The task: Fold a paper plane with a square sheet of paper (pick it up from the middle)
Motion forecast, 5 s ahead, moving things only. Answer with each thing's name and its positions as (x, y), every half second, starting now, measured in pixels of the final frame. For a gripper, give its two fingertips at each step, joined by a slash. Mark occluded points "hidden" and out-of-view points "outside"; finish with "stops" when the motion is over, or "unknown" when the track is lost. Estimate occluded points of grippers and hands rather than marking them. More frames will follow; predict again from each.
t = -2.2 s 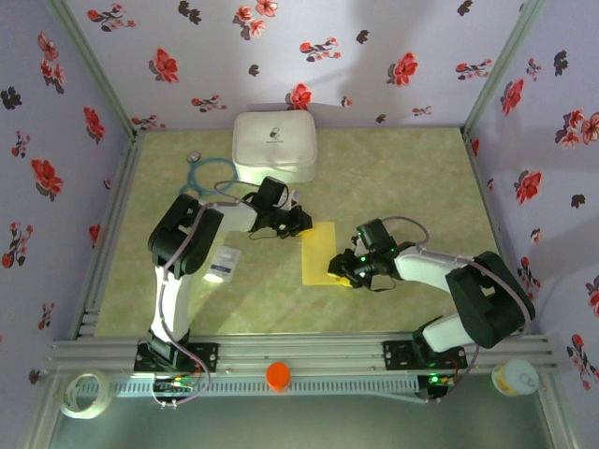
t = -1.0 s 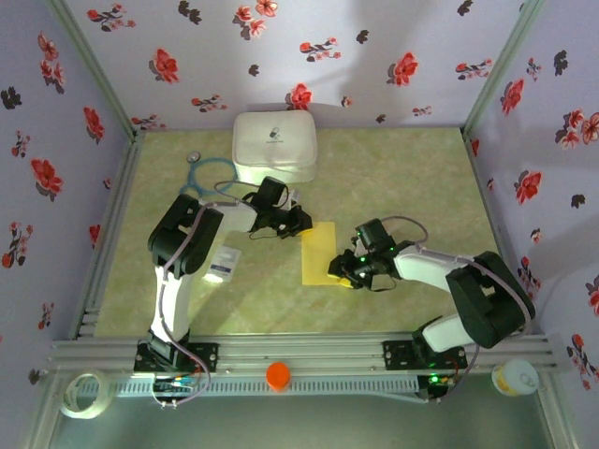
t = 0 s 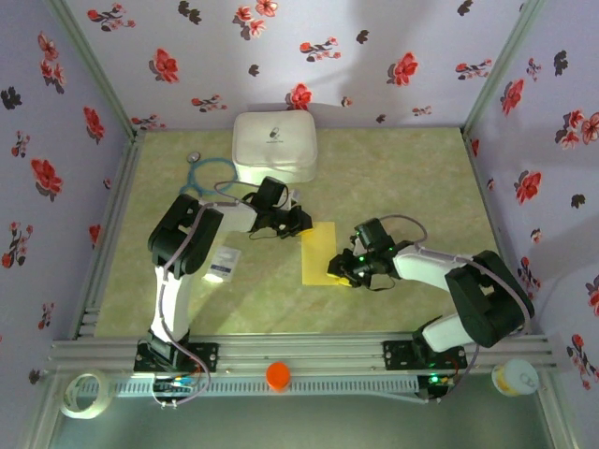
robot's right gripper: (329, 273)/(337, 279) (331, 277)/(340, 282) (328, 275)/(337, 281) (326, 269)/(334, 274) (325, 265)/(333, 271) (324, 268)/(332, 273) (326, 270)/(333, 274) (323, 267)/(331, 272) (317, 258)/(325, 263) (322, 266)/(329, 271) (322, 267)/(331, 273)

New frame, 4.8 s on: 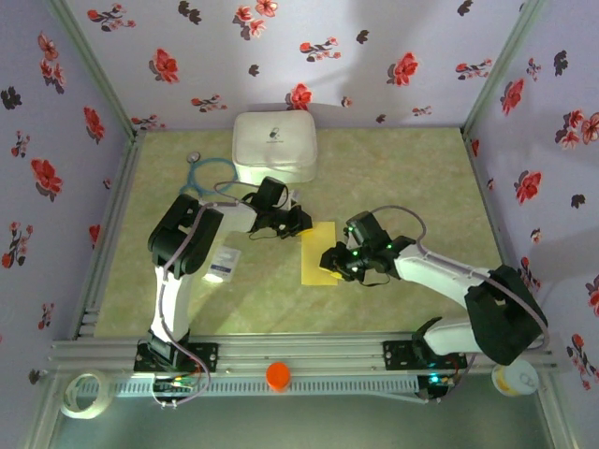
yellow paper: (319, 254) (319, 254) (319, 254) (319, 254) (319, 254) (320, 252) (323, 248) (325, 245) stops
robot's right gripper: (321, 267)/(329, 271) (330, 266)/(339, 272) (329, 269)/(338, 275) (324, 265)/(333, 271) (318, 280)/(327, 286) (310, 279)/(318, 286) (318, 269)/(327, 277) (324, 262)/(335, 272) (331, 254)/(342, 265) (332, 248)/(343, 259) (336, 251)/(346, 266)

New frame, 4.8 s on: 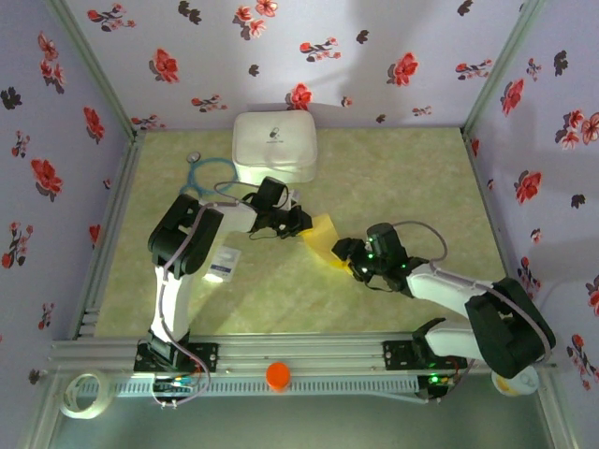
yellow paper: (327, 241) (328, 247) (328, 247) (327, 247) (325, 250) (326, 251) (328, 251) (329, 251) (325, 252) (319, 254) (314, 255)
robot's left gripper: (312, 230)/(314, 229) (312, 230)/(314, 229) (312, 230)/(314, 228) (312, 230)/(314, 228) (310, 231)/(318, 227) (318, 244)/(323, 242) (322, 248)/(326, 246) (322, 248)/(325, 246) (321, 247)/(325, 245) (317, 243)/(325, 240) (302, 235)/(310, 234)
robot's right gripper: (334, 250)/(344, 263) (339, 248)/(347, 261) (339, 252)/(344, 260) (338, 259)/(340, 261) (338, 263)/(338, 263) (337, 265)/(338, 267) (335, 261)/(340, 269) (335, 250)/(342, 259) (338, 248)/(342, 252) (337, 249)/(337, 250) (324, 251)/(326, 254)

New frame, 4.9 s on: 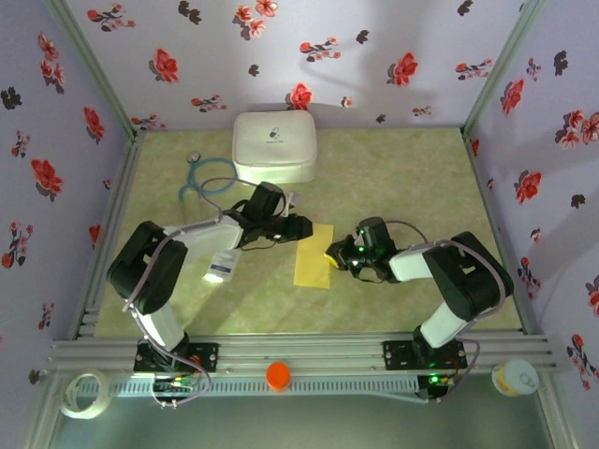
robot's left gripper: (305, 233)/(313, 231) (300, 241)/(308, 243) (320, 272)/(330, 288) (320, 270)/(329, 285) (321, 277)/(322, 278) (318, 262)/(318, 262) (330, 257)/(330, 257) (330, 257)/(330, 257) (327, 257)/(327, 257) (321, 256)/(321, 256) (315, 255)/(315, 255)
robot's right gripper: (326, 254)/(327, 256) (323, 246)/(323, 247) (323, 250)/(324, 251) (323, 251)/(323, 251) (324, 250)/(324, 251) (339, 236)/(347, 244) (348, 253)/(349, 254) (334, 259)/(334, 260) (335, 264)/(336, 265) stops

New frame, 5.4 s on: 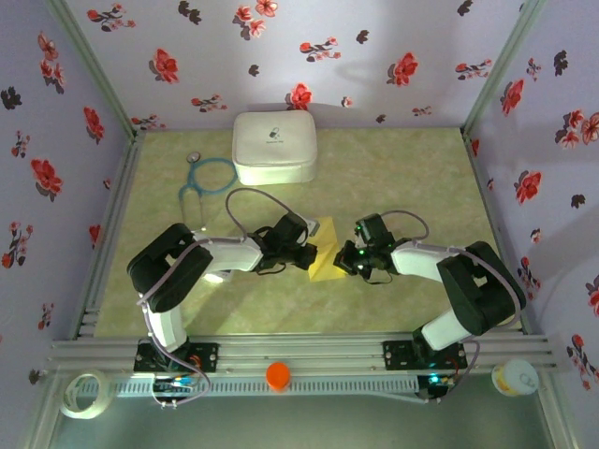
robot's right gripper: (336, 264)/(337, 265) (336, 264)/(337, 265) (336, 264)/(337, 265) (336, 264)/(337, 265) (338, 260)/(340, 261) (330, 247)/(331, 248) (325, 249)/(325, 249) (328, 252)/(328, 252) (336, 247)/(336, 248) (336, 240)/(336, 240) (338, 247)/(339, 247)

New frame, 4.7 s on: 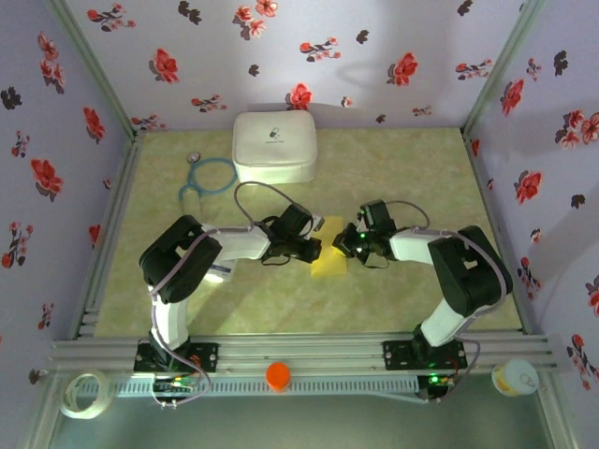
robot's left gripper: (318, 252)/(318, 252) (318, 252)/(318, 252) (318, 252)/(318, 252) (317, 252)/(319, 252) (310, 246)/(320, 248) (323, 262)/(324, 262) (325, 266)/(325, 266) (319, 272)/(320, 272) (315, 274)/(315, 274) (321, 264)/(321, 264) (320, 264)/(320, 264)

